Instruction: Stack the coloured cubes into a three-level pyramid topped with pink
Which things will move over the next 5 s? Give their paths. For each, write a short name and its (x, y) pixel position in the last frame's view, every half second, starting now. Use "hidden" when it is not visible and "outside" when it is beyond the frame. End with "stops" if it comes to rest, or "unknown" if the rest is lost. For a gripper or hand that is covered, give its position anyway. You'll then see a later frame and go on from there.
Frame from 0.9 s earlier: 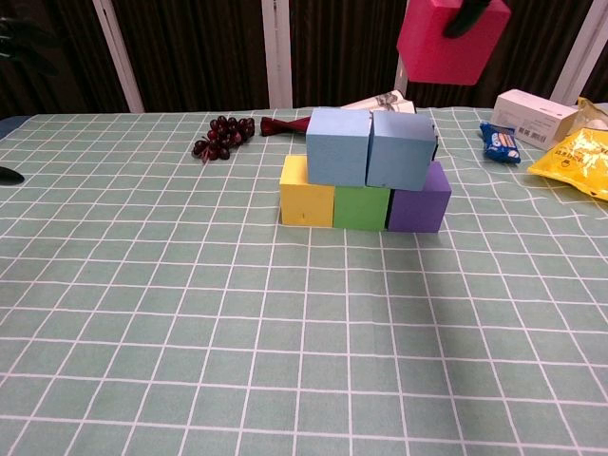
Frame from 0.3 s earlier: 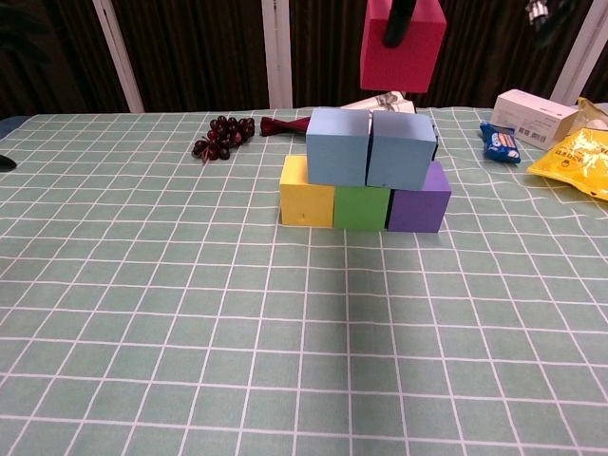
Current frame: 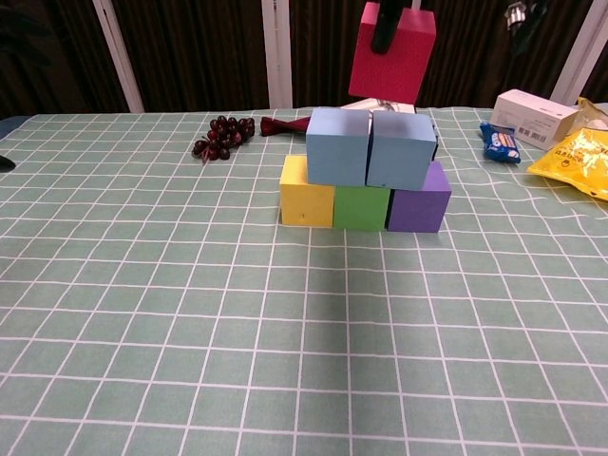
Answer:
pink cube: (392, 53) (378, 76) (375, 81) (379, 85) (384, 87) (384, 88) (381, 90) stops
robot's right hand: (399, 32) (381, 59) (374, 63) (383, 64) (386, 67) (386, 69) (383, 72) (384, 73) (384, 78) (375, 66) (371, 54)

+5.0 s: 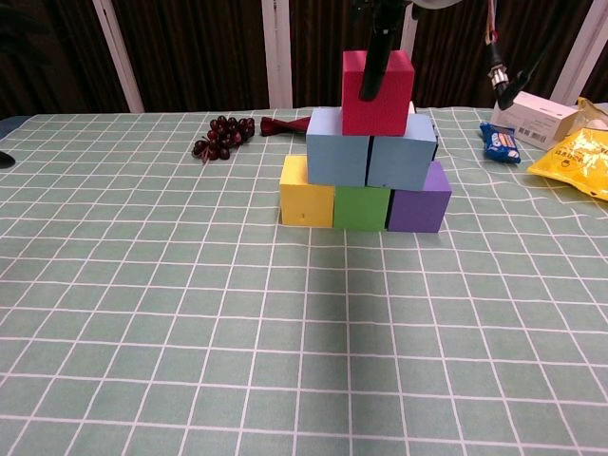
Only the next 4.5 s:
robot's left hand: (33, 91) (32, 88) (33, 85) (33, 87) (35, 89) (35, 90) (33, 88) (26, 83) outside outside
robot's right hand: (371, 55) (385, 59) (402, 66) (399, 69) (403, 69) (403, 70) (405, 53) (474, 2) outside outside

